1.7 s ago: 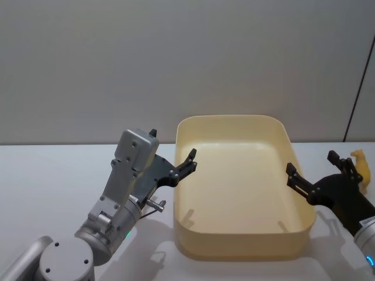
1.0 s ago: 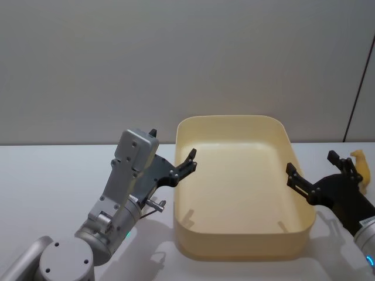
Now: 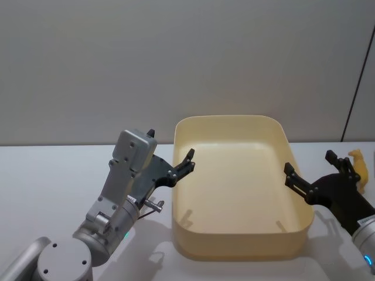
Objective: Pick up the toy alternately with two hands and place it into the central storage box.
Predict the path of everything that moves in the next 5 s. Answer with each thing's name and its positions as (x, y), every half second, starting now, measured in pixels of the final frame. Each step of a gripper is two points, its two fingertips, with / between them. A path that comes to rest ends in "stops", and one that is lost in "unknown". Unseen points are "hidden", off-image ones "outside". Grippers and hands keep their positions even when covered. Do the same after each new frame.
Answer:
black toy panther: hidden hidden hidden (343, 205) (343, 205) (342, 204) (341, 203) (339, 201) (339, 187) (337, 154) (310, 137)
robot's right gripper: (287, 166)/(326, 153) (287, 166)/(326, 153) (289, 168)/(328, 155) (321, 177)/(363, 167) (348, 195)/outside (336, 208)/outside (324, 205)/(356, 197) (327, 202)/(341, 197) (328, 192)/(338, 190) (334, 152)/(344, 149) (298, 139)/(308, 135)

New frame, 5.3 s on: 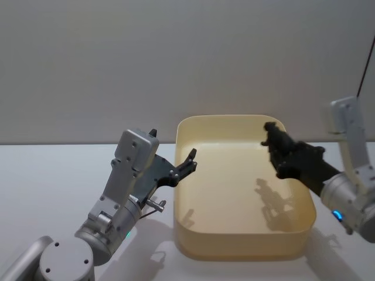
black toy panther: (281, 144) (267, 204) stops
yellow toy cow: hidden (359, 172) (359, 172) (359, 172) (359, 172) (359, 172) (359, 172) (355, 169) (350, 167) (327, 167) (291, 170)
robot's right gripper: (270, 146)/(280, 142) (245, 153)/(270, 142) (278, 149)/(314, 137) (340, 154)/outside (364, 173)/outside (362, 181)/outside (345, 177)/outside (337, 173)/(365, 168) (341, 171)/(353, 168) (339, 159)/(351, 156) (317, 132)/(330, 128)

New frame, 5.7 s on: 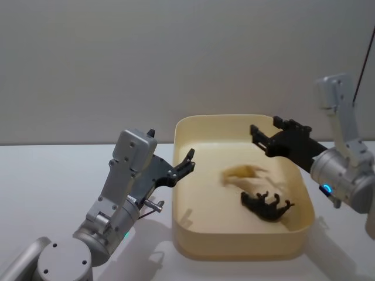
yellow toy cow: (241, 174) (234, 174) (227, 174) stops
orange toy tiger: hidden hidden hidden hidden (138, 191) (138, 191) (138, 191) (138, 191) (137, 189) (136, 185) (135, 165)
robot's left gripper: (151, 139)/(188, 157) (151, 139)/(188, 157) (151, 139)/(188, 157) (141, 145)/(179, 162) (124, 164)/(162, 178) (124, 179)/(159, 192) (122, 186)/(155, 195) (118, 189)/(151, 196) (122, 192)/(145, 196) (128, 193)/(138, 195) (125, 172)/(135, 174)
robot's right gripper: (255, 128)/(274, 121) (239, 132)/(272, 119) (269, 127)/(304, 116) (284, 125)/(319, 115) (288, 125)/(324, 115) stops

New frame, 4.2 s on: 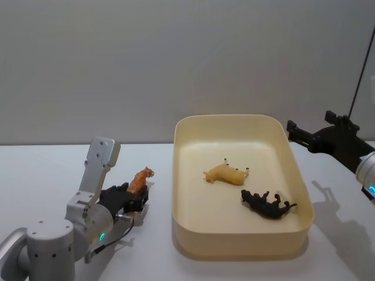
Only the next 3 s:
orange toy tiger: (137, 188) (135, 183) (135, 152) (157, 134) (185, 134) (195, 164) (201, 182)
robot's left gripper: (125, 193)/(142, 196) (127, 190)/(137, 192) (127, 159)/(138, 160) (152, 139)/(163, 142) (184, 131)/(194, 136) (199, 128)/(211, 137) (197, 123)/(221, 144)

